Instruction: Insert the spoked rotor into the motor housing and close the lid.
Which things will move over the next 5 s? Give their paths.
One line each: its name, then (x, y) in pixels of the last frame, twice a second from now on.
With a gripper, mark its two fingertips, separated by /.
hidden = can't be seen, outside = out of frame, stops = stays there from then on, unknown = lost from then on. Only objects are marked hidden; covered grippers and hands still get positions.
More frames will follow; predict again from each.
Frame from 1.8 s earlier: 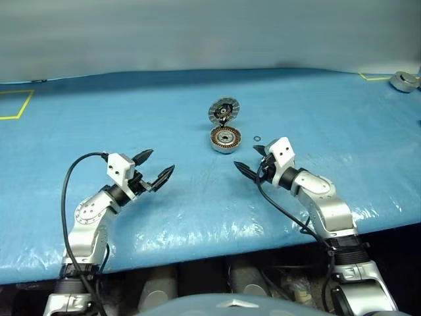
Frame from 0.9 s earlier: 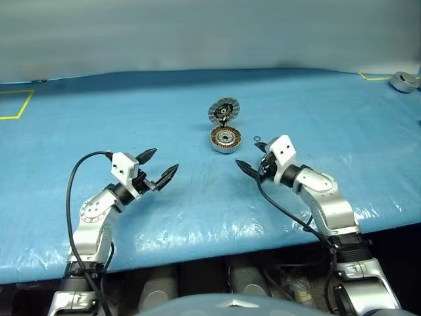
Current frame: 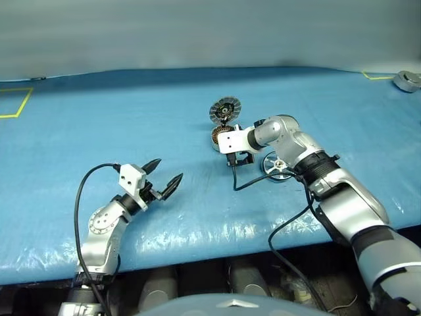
motor housing with copper coils: (226, 139) (226, 139) (225, 139) (215, 154) (191, 188) (176, 184) stops
round ribbed motor lid: (225, 110) (225, 110) (225, 111) (214, 125) (190, 156) (178, 151) (176, 152) stops
small black ring washer: hidden hidden hidden hidden (253, 139) (253, 139) (257, 140) hidden hidden hidden (243, 146)
left gripper: (161, 159)/(183, 173) (157, 163)/(180, 176) (154, 166)/(177, 179) (148, 167)/(171, 179) (133, 174)/(157, 185) (131, 174)/(156, 185) (130, 174)/(155, 184) (137, 171)/(160, 182) stops
right gripper: (227, 162)/(234, 138) (228, 158)/(234, 135) (228, 153)/(233, 135) (218, 163)/(221, 151) (195, 196)/(199, 185) (180, 194)/(184, 181) (180, 173)/(187, 145) (229, 135)/(247, 128) (235, 138)/(248, 132) (242, 142)/(249, 137) (241, 148)/(245, 145)

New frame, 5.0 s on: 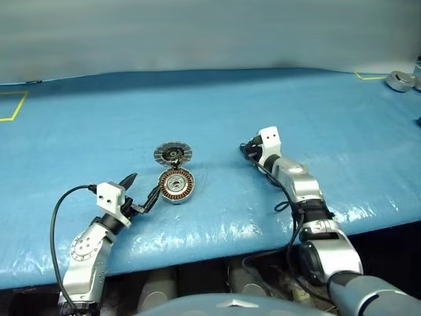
small black ring washer: (243, 146) (211, 166) (186, 179) (178, 182) stops
left gripper: (137, 173)/(161, 184) (138, 177)/(161, 191) (142, 181)/(162, 198) (144, 183)/(164, 203) stops
right gripper: (241, 148)/(245, 145) (209, 170)/(213, 163) (185, 182)/(189, 174) (177, 184)/(181, 177) (176, 186)/(180, 178) (172, 186)/(178, 174) (169, 185)/(175, 174) (168, 182)/(172, 177) (169, 177)/(173, 172) (172, 177)/(175, 171) (175, 181)/(177, 172)

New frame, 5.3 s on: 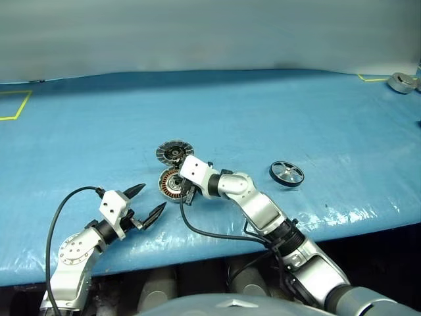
motor housing with copper coils: (177, 184) (178, 184) (178, 183) (178, 183) (178, 183) (178, 183) (178, 183) (179, 183) (180, 182) (187, 180) (186, 180)
small black ring washer: (178, 182) (179, 181) (179, 180) (179, 180) (179, 180) (179, 180) (179, 180) hidden hidden hidden (186, 178)
right gripper: (176, 184)/(178, 173) (179, 187)/(183, 171) (182, 188)/(187, 169) (178, 185)/(184, 166) (178, 187)/(184, 168) (178, 188)/(184, 169) (178, 189)/(184, 170) (178, 190)/(184, 171) (178, 188)/(184, 170) (185, 186)/(192, 169) (188, 184)/(195, 167)

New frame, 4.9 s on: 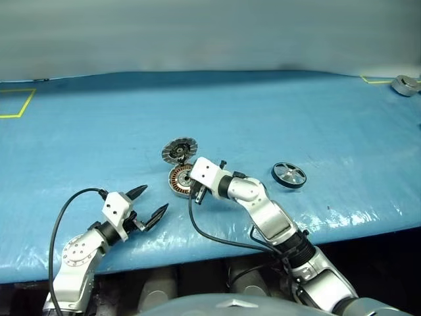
right gripper: (188, 184)/(195, 167) (189, 184)/(195, 167) (190, 180)/(197, 163) (187, 180)/(193, 167) (185, 179)/(190, 170) (183, 178)/(187, 171) (180, 177)/(184, 171) (182, 179)/(187, 170) (184, 182)/(189, 171) (186, 182)/(191, 169) (182, 182)/(187, 169)

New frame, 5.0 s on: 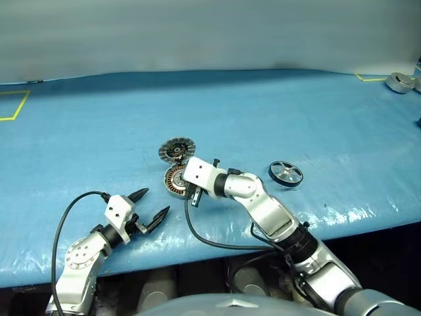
right gripper: (182, 182)/(187, 169) (181, 180)/(185, 172) (182, 182)/(187, 169) (182, 180)/(187, 168) (191, 177)/(196, 164) (183, 178)/(189, 171) (181, 179)/(185, 173) (181, 180)/(186, 171) (181, 181)/(186, 170) (179, 182)/(184, 172) (178, 183)/(183, 173)

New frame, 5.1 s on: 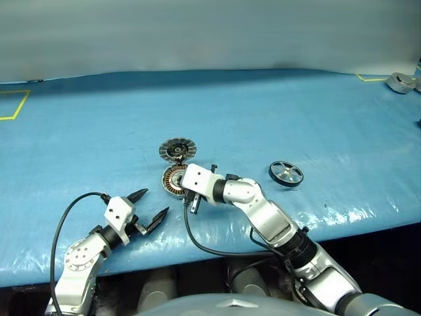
right gripper: (178, 184)/(182, 173) (180, 178)/(188, 169) (180, 178)/(188, 170) (178, 178)/(186, 170) (177, 179)/(185, 170) (176, 179)/(183, 169) (175, 177)/(181, 168) (171, 169)/(178, 161) (176, 177)/(182, 168) stops

